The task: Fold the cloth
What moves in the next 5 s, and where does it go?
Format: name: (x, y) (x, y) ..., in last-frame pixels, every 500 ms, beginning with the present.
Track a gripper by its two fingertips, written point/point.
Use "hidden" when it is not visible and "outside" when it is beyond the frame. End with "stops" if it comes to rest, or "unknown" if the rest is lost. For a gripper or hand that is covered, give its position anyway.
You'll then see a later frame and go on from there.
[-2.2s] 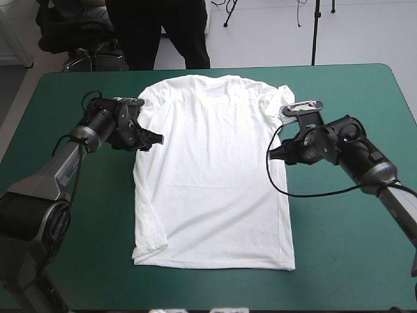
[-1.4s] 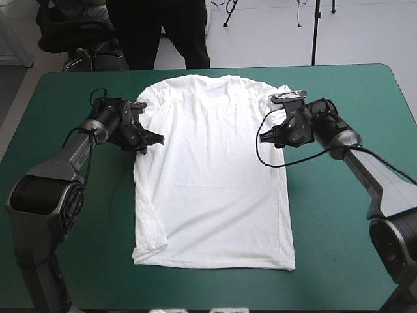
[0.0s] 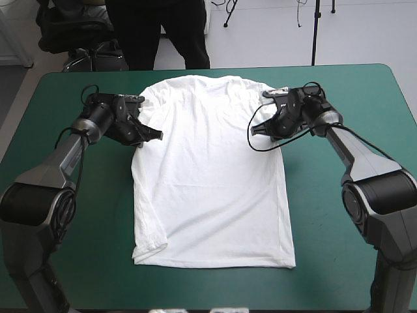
white T-shirt: (213, 173) (213, 167) (210, 151) (208, 141) (215, 123) (223, 92) (227, 119) (227, 138) (223, 161) (223, 178) (223, 180)
left gripper: (140, 145)/(140, 147) (121, 118)/(121, 122) (99, 105)/(100, 109) (97, 96)/(98, 100) (115, 62)/(116, 66) (131, 52)/(132, 55) (142, 96)/(142, 99) (146, 147)/(146, 151) (138, 191)/(139, 195) (138, 204)/(137, 212) (137, 166)/(132, 187)
right gripper: (272, 136)/(273, 140) (287, 109)/(288, 112) (308, 93)/(309, 97) (319, 81)/(320, 85) (309, 58)/(309, 62) (307, 47)/(308, 51) (299, 87)/(300, 90) (294, 137)/(295, 140) (304, 183)/(304, 186) (308, 201)/(311, 208) (315, 176)/(321, 195)

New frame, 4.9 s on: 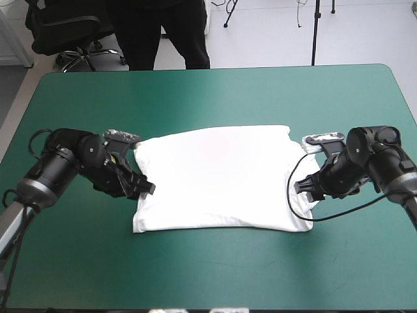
left gripper: (140, 179)/(136, 199) (130, 129)/(124, 154) (130, 129)/(124, 154) (130, 129)/(124, 154) (132, 129)/(125, 154) (130, 130)/(123, 155) (128, 130)/(121, 155) (125, 130)/(118, 155) (121, 169)/(116, 191) (130, 200)/(129, 218) (143, 211)/(145, 226)
right gripper: (309, 181)/(315, 200) (330, 161)/(336, 182) (312, 166)/(315, 184) (309, 170)/(311, 187) (309, 176)/(310, 182) (284, 176)/(285, 179) (264, 170)/(265, 177) (258, 160)/(260, 175) (291, 141)/(297, 162) (312, 144)/(321, 167) (314, 164)/(322, 186)

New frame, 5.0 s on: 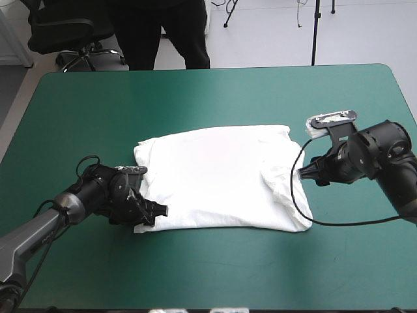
white T-shirt: (221, 179) (221, 179) (221, 179) (220, 179) (218, 180) (215, 181) (214, 169) (215, 158) stops
left gripper: (143, 211)/(145, 226) (145, 221)/(146, 226) (146, 222)/(147, 226) (145, 223)/(145, 226) (141, 217)/(141, 220) (133, 203)/(134, 206) (134, 179)/(135, 183) (142, 151)/(143, 154) (148, 144)/(149, 148) (144, 143)/(143, 153) (133, 137)/(130, 156)
right gripper: (313, 162)/(322, 185) (321, 204)/(328, 228) (295, 211)/(300, 229) (294, 219)/(297, 228) (295, 218)/(296, 221) (296, 203)/(298, 206) (294, 171)/(295, 174) (284, 138)/(285, 141) (275, 131)/(276, 135) (287, 130)/(290, 140) (311, 125)/(316, 146)

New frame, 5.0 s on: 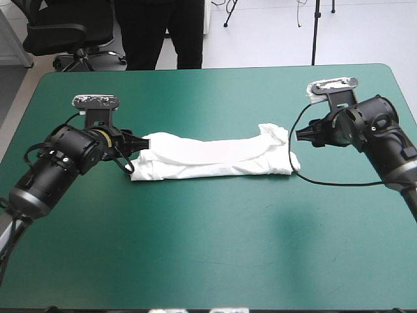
white T-shirt: (214, 157) (214, 157) (214, 157) (214, 157) (214, 157) (215, 154) (215, 151) (211, 149) (205, 148) (199, 147) (186, 152)
left gripper: (132, 137)/(130, 156) (166, 142)/(166, 146) (195, 152)/(196, 155) (209, 161)/(210, 163) (210, 163)/(212, 165) (210, 163)/(211, 165) (209, 164)/(210, 166) (193, 150)/(195, 153) (169, 129)/(170, 132) (145, 108)/(146, 112) (129, 106)/(130, 110)
right gripper: (311, 125)/(317, 146) (348, 123)/(350, 143) (331, 120)/(331, 134) (308, 130)/(305, 145) (290, 142)/(286, 157) (285, 139)/(282, 151) (283, 134)/(281, 141) (271, 129)/(270, 135) (254, 125)/(253, 130) (236, 120)/(235, 125) (185, 135)/(184, 140)

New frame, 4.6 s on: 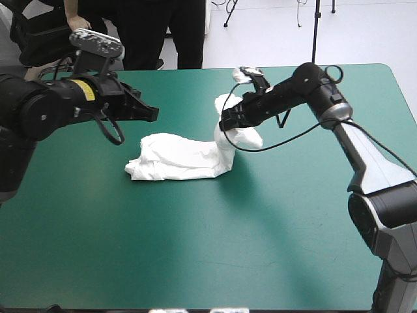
white T-shirt: (197, 147) (183, 153) (173, 158) (174, 158) (174, 158) (181, 158) (193, 158) (221, 159) (318, 165) (360, 177) (363, 179)
left gripper: (135, 106)/(136, 110) (128, 106)/(128, 110) (122, 106)/(122, 110) (119, 106)/(119, 110) (118, 106)/(118, 110) (119, 106)/(119, 110) (120, 106)/(120, 110) (121, 106)/(121, 110) (123, 106)/(123, 110) stops
right gripper: (222, 123)/(222, 128) (174, 138)/(173, 144) (156, 144)/(155, 152) (230, 122)/(231, 136) (235, 129)/(232, 144) (228, 141)/(225, 154) (232, 149)/(231, 157) (255, 158)/(255, 162) (358, 173)/(358, 177) (395, 197)/(396, 201) (397, 163)/(399, 181)

